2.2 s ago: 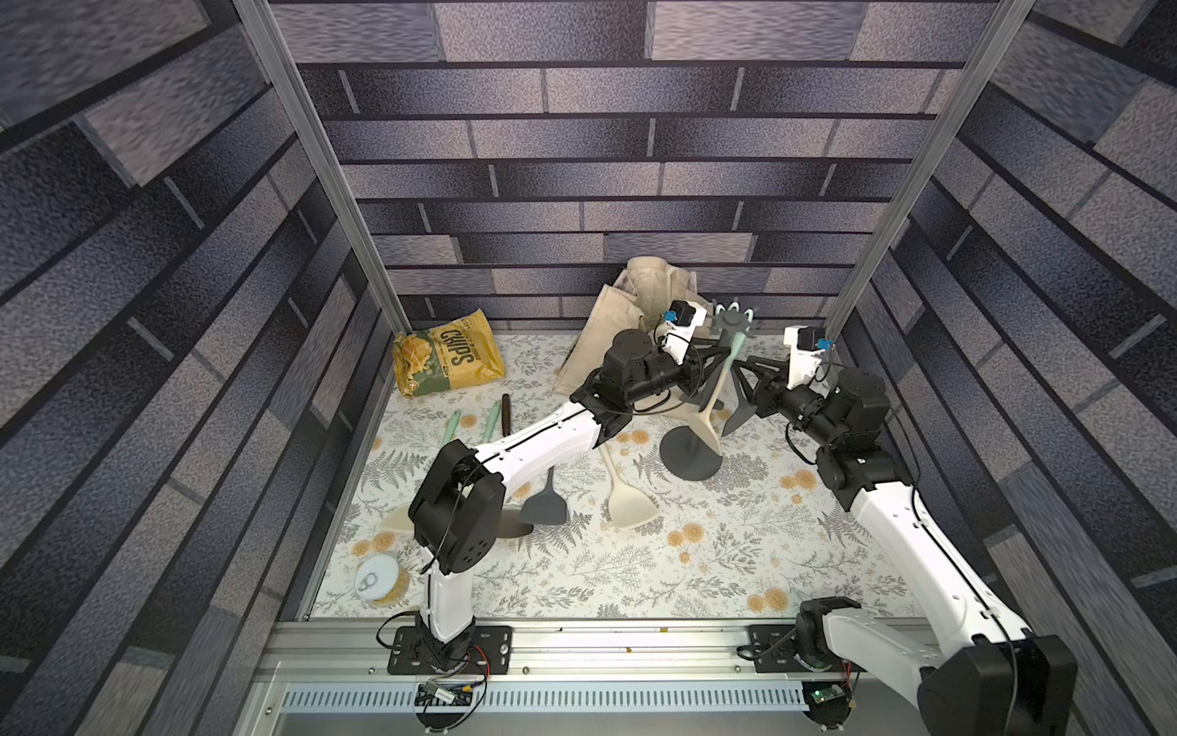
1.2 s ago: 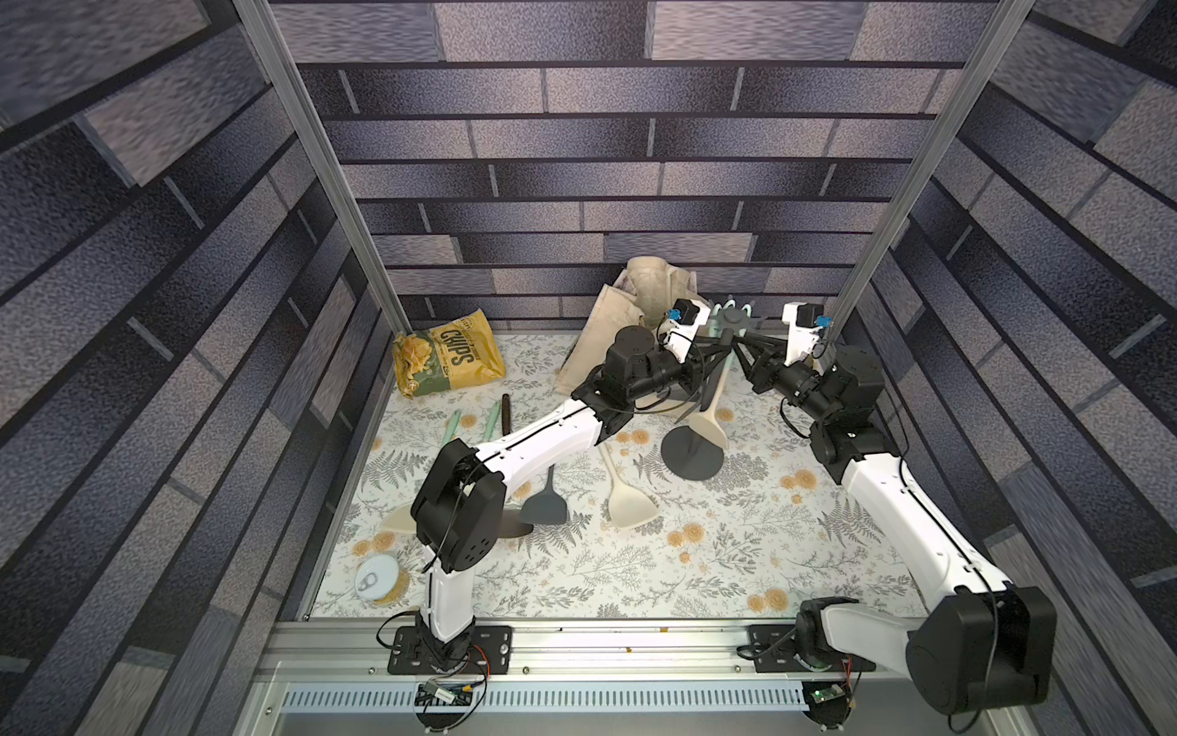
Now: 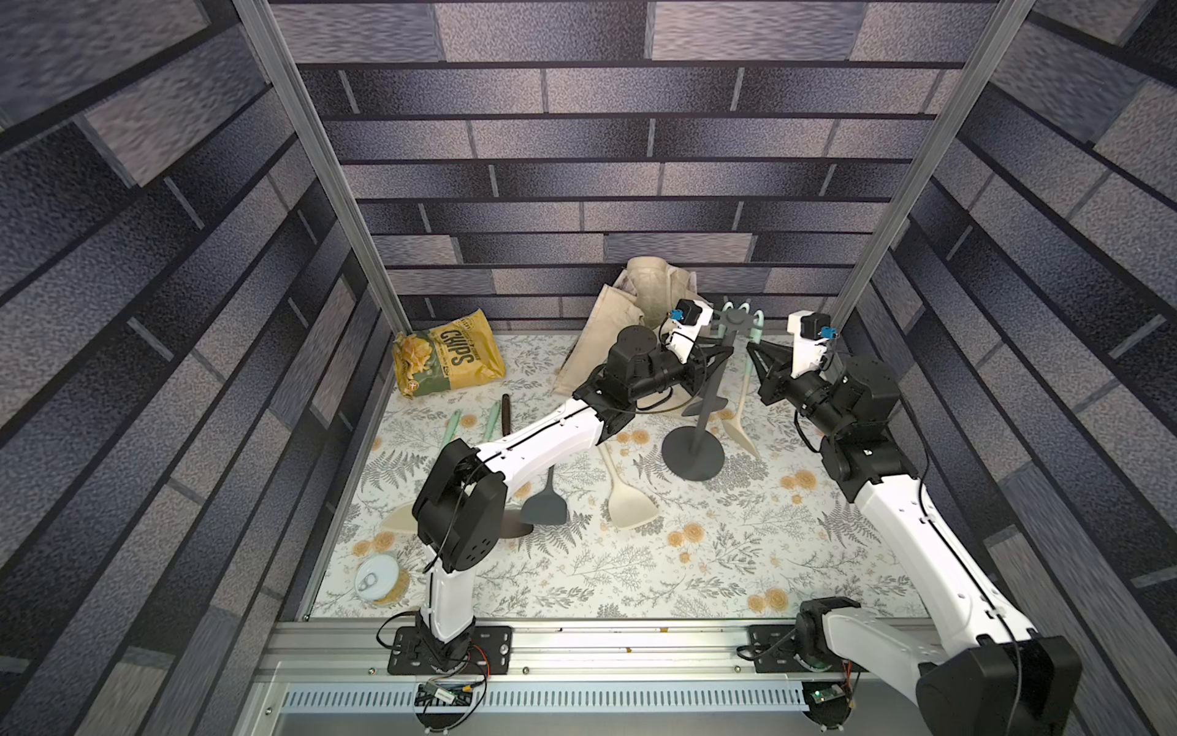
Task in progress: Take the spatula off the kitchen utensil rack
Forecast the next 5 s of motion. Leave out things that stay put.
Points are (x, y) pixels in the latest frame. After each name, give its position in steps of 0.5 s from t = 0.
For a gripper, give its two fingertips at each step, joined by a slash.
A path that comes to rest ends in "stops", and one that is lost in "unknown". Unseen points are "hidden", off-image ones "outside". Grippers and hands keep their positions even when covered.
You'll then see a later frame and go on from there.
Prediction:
cream spatula with mint handle: (741, 392) (760, 385) (776, 392) (782, 427) (782, 452) (776, 462) (768, 462) (758, 463) (744, 466) stops
dark gray spatula with mint handle: (710, 372) (710, 372) (710, 372) (708, 373) (705, 378) (704, 383) (707, 390) stops
dark gray spatula with mint handle: (719, 372) (719, 372) (717, 372) (716, 373) (712, 378) (713, 381) (718, 387) (720, 390) stops
gray utensil rack: (708, 401) (706, 401) (706, 401) (706, 403) (703, 409) (704, 414) (707, 422) (708, 425) stops
left gripper: (728, 342)/(732, 351) (726, 340)/(730, 350) (725, 340)/(728, 350) (720, 343)/(725, 353) (715, 347)/(720, 356) (717, 351)/(723, 361) (722, 359)/(727, 368) (724, 362)/(729, 372) stops
right gripper: (747, 346)/(754, 340) (765, 339)/(774, 335) (783, 340)/(794, 337) (783, 365)/(794, 363) (778, 385)/(789, 384) (763, 401)/(776, 401) (754, 403)/(767, 403) (743, 406)/(757, 406) (734, 407)/(750, 403) (730, 398)/(743, 384) (723, 393)/(742, 385)

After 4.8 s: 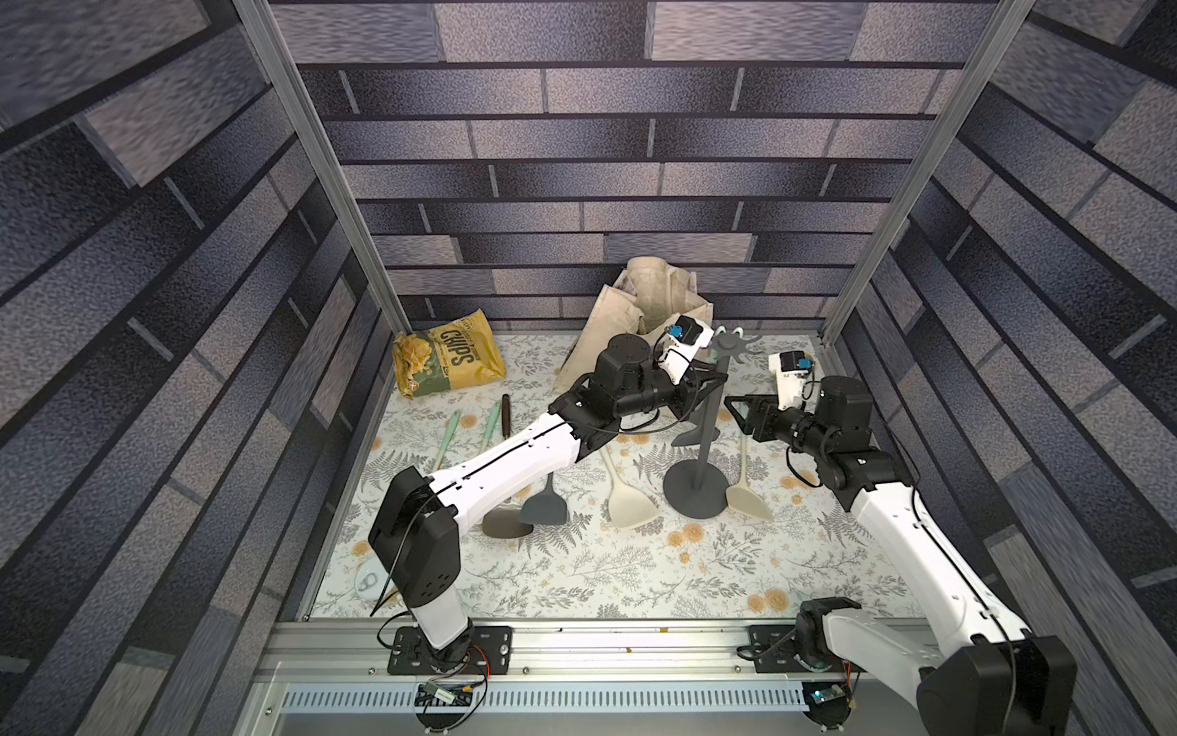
dark gray spatula with mint handle: (706, 399) (706, 399) (706, 399) (705, 398) (701, 400) (708, 400) (728, 399) (761, 413) (798, 431) (803, 445) (794, 452)
right gripper: (723, 401)/(743, 394) (724, 381)/(741, 371) (726, 368)/(741, 356) (726, 363)/(738, 350) (729, 361)/(736, 353) (736, 359)/(743, 352) (754, 353)/(763, 347) (775, 360)/(785, 357) (797, 371)/(807, 370) (792, 380)/(803, 380) (780, 388)/(791, 388)

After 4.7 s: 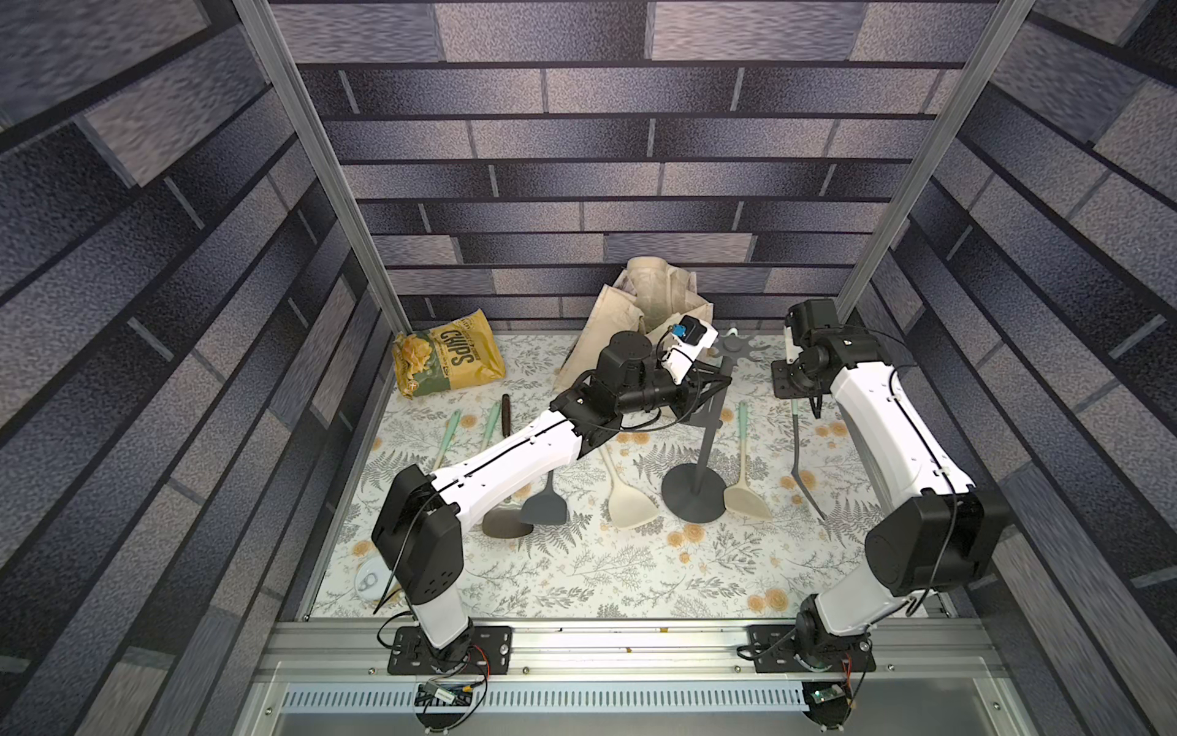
dark gray spatula with mint handle: (796, 449) (793, 454) (789, 459) (785, 464) (775, 466) stops
right gripper: (783, 383)/(794, 383) (777, 391)/(788, 391) (771, 400)/(782, 400) (765, 408)/(776, 408) (759, 410)/(770, 410) (753, 410)/(769, 411) (742, 388)/(760, 380) (739, 382)/(754, 370) (733, 385)/(748, 374) stops

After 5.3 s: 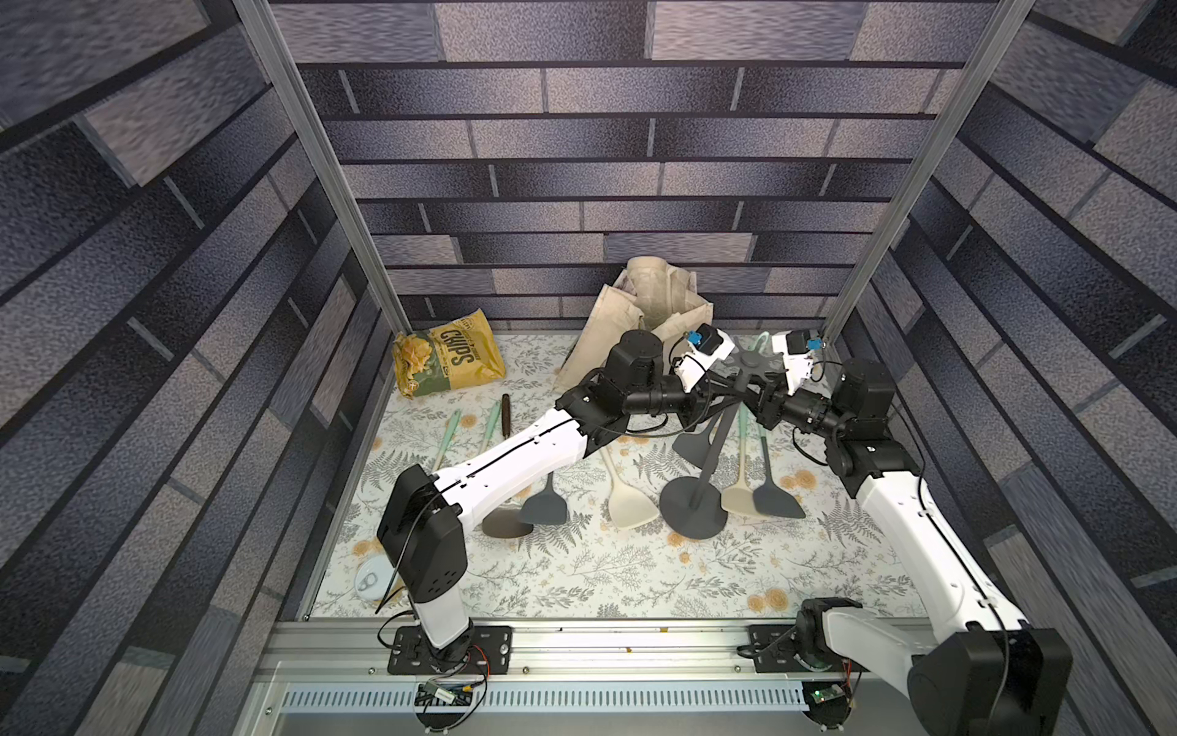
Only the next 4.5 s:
dark gray spatula with mint handle: (717, 408) (760, 409) (802, 412) (825, 439) (827, 456) (828, 462) (818, 463) (809, 467) stops
left gripper: (739, 388)/(741, 399) (742, 391)/(747, 404) (744, 394)/(752, 409) (725, 396)/(741, 417) (698, 412)/(718, 434) (667, 426)/(690, 447) (606, 414)/(632, 427) (527, 399)/(554, 399) (474, 408)/(502, 402) (468, 429)/(493, 427)
right gripper: (739, 385)/(747, 377) (773, 382)/(782, 376) (805, 379)/(816, 376) (820, 387)/(831, 387) (814, 402)/(825, 402) (807, 413)/(818, 413) (796, 417)/(810, 417) (782, 414)/(802, 412) (758, 421)/(782, 417) (734, 446)/(760, 445)

